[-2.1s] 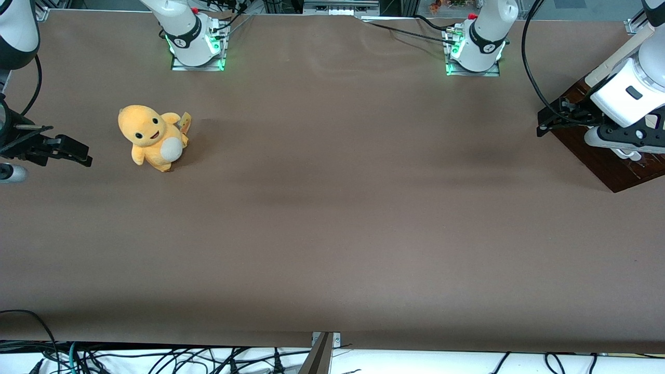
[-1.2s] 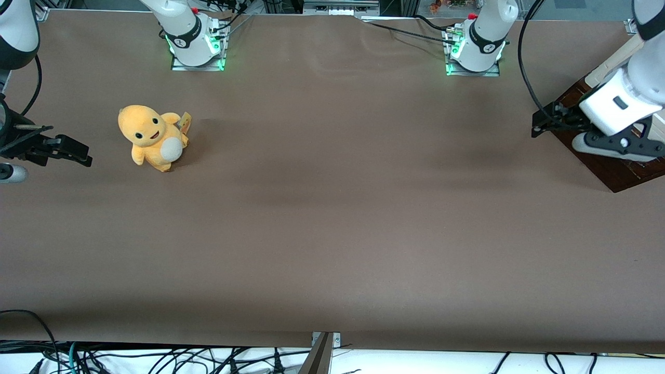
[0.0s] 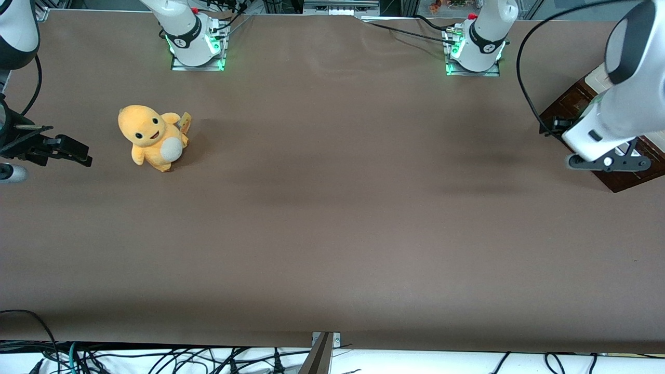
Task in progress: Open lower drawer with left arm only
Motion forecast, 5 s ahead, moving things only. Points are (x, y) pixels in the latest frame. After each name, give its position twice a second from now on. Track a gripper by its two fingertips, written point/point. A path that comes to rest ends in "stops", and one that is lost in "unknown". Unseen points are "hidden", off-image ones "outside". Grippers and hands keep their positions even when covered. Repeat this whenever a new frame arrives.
gripper: (548, 132)/(591, 133) (568, 139)/(613, 135) (565, 140)/(605, 127) (570, 144)/(601, 130) (581, 141)/(604, 126) (593, 139)/(612, 128) (599, 135)/(610, 128) (602, 133)/(607, 130) stops

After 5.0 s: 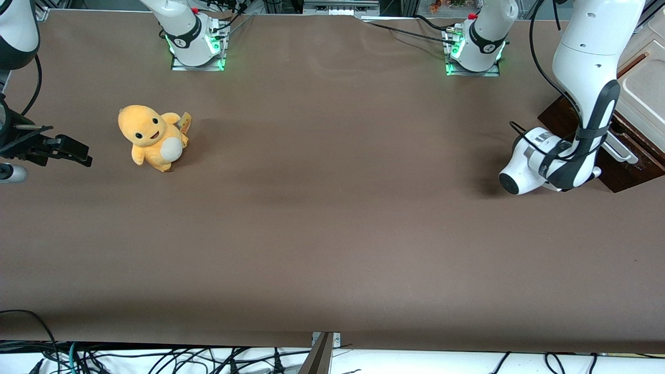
lower wooden drawer with white handle: (619, 131) (616, 134) (609, 138) (606, 140) (604, 141) stops
gripper: (599, 136)/(604, 133) (596, 140)/(600, 137) (585, 146)/(590, 143) (582, 148)/(587, 145) (581, 149)/(585, 146) (577, 151)/(582, 148) (578, 150)/(582, 148) (576, 150)/(581, 148) (560, 148)/(574, 141) (553, 154)/(578, 142) (536, 160)/(565, 148)

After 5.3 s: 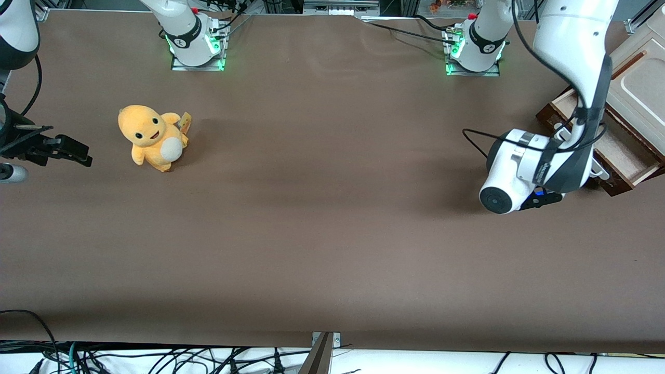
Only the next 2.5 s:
gripper: (526, 160)/(557, 149) (503, 162)/(539, 153) (481, 157)/(522, 152) (529, 163)/(572, 164) (537, 156)/(578, 159) (540, 151)/(581, 154)

